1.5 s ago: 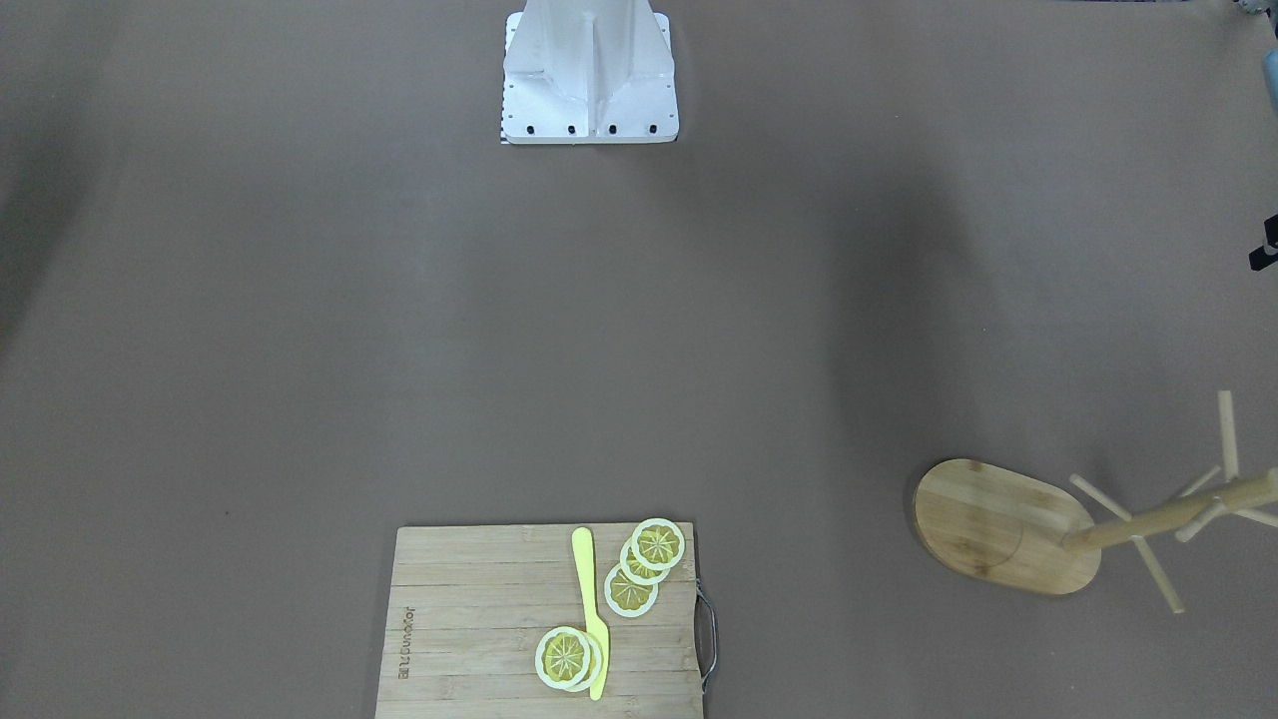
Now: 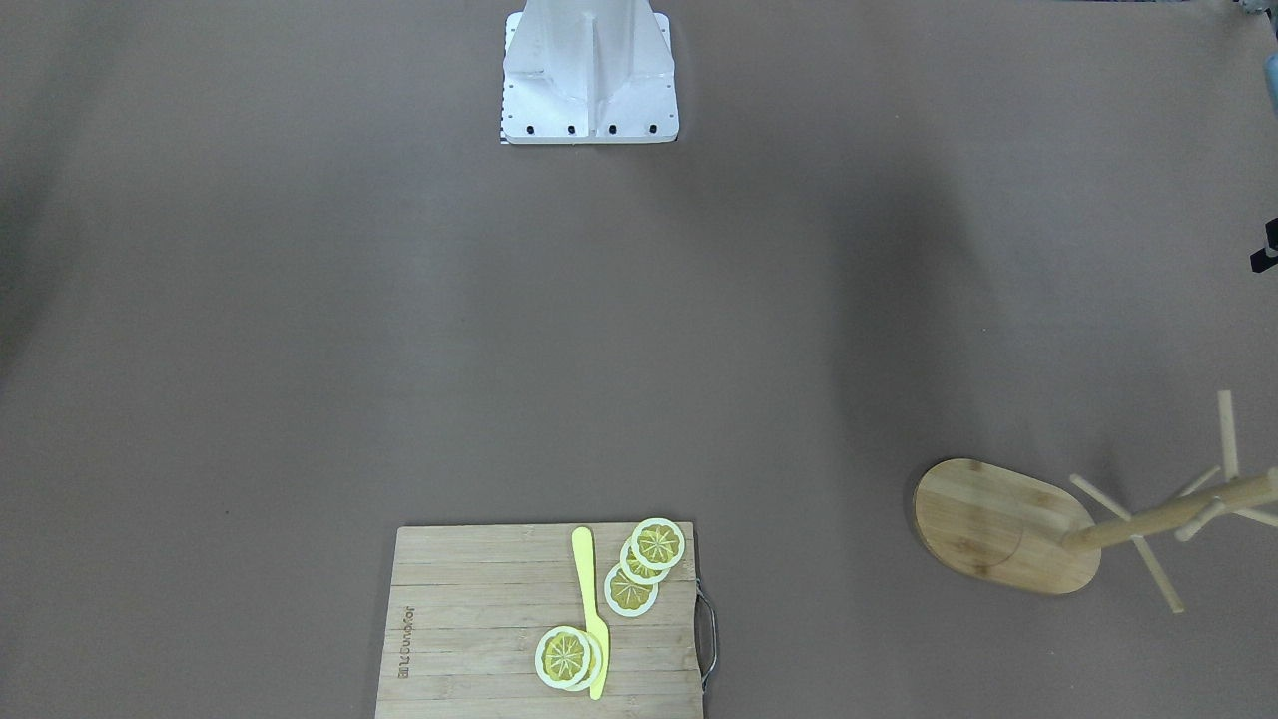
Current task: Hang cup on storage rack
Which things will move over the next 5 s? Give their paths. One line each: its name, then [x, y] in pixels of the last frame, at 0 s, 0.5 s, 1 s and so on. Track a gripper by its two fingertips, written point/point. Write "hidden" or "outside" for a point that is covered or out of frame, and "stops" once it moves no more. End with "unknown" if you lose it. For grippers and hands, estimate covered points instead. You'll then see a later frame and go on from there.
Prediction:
blue cup: hidden hidden hidden hidden hidden hidden hidden [571, 302] [583, 307] [595, 313] [608, 319]
robot's left gripper: outside/[1255, 266] outside/[1255, 266] outside/[1255, 266] outside/[1255, 266] outside/[1255, 264] outside/[1254, 265] outside/[1255, 271] outside/[1256, 276] outside/[1252, 276] outside/[1245, 277] [1223, 317]/[1157, 293]
robot's right gripper: outside outside outside outside outside [24, 453]/[20, 453] [335, 361]/[331, 361] [529, 286]/[526, 285] [571, 268]/[556, 266] [588, 270]/[553, 265] [524, 278]/[481, 272]

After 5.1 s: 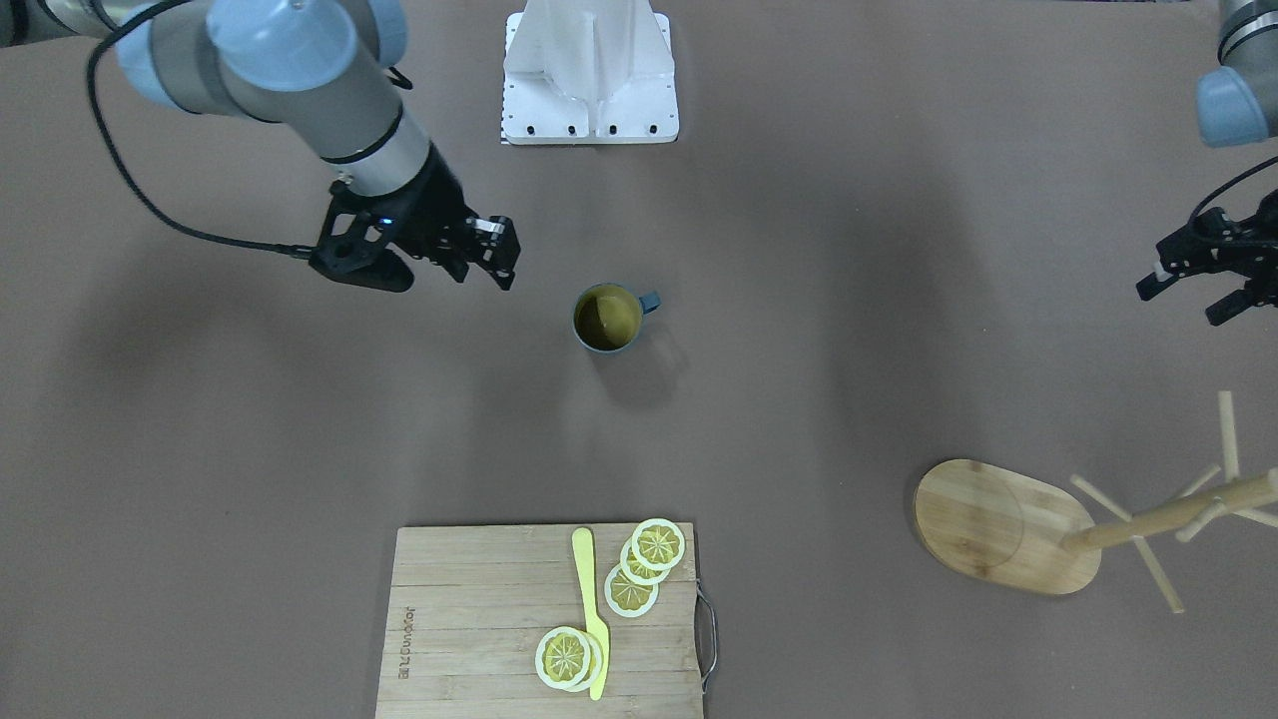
blue cup: [609, 320] [604, 307] [604, 306] [606, 306] [607, 306] [607, 306] [621, 308] [678, 315] [773, 332] [911, 395] [1049, 458]
robot's left gripper: [1204, 318]/[1139, 294] [1015, 316]/[963, 284] [822, 312]/[771, 265] [718, 306]/[677, 254] [677, 301]/[641, 252] [657, 302]/[626, 262] [639, 293]/[630, 281] [701, 286]/[691, 274] [806, 309]/[803, 300] [955, 374]/[966, 372] [1077, 429]/[1100, 432]
robot's right gripper: [506, 281]/[463, 274] [345, 315]/[297, 309] [166, 336]/[111, 332] [83, 332]/[0, 330] [70, 337]/outside [61, 343]/outside [50, 345]/outside stops

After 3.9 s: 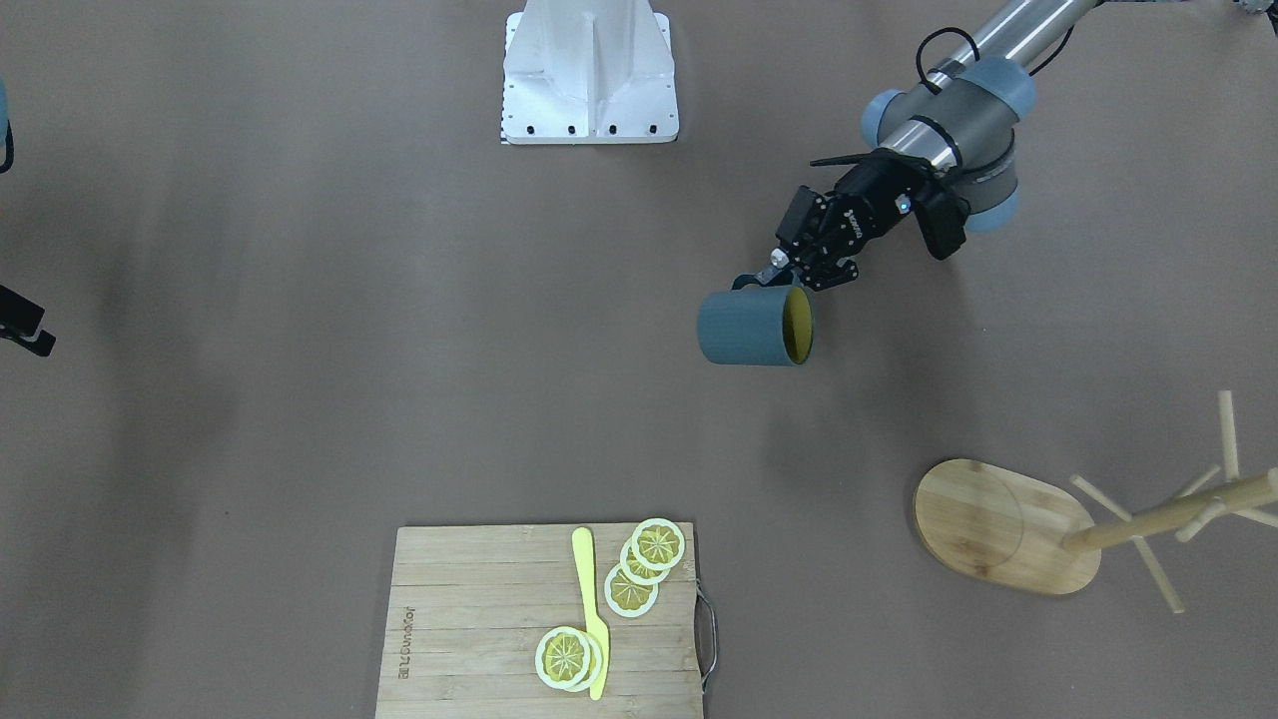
blue cup: [755, 324] [893, 387] [1031, 450] [1146, 505] [1165, 523] [1185, 541] [1203, 558] stops
robot's left gripper: [790, 303]/[785, 293] [936, 366]/[945, 363] [1060, 422]/[1081, 425] [1132, 470]/[1159, 474] [1156, 474]/[1184, 479] [1170, 459]/[1199, 464] [1127, 417]/[1240, 433] [1130, 336]/[1226, 333] [1179, 326]/[1204, 295] outside/[1250, 333] outside
robot's right gripper: [44, 349]/outside [43, 351]/outside [45, 350]/outside [48, 349]/outside [48, 349]/outside [50, 346]/outside [50, 346]/outside [49, 346]/outside [35, 352]/outside outside outside

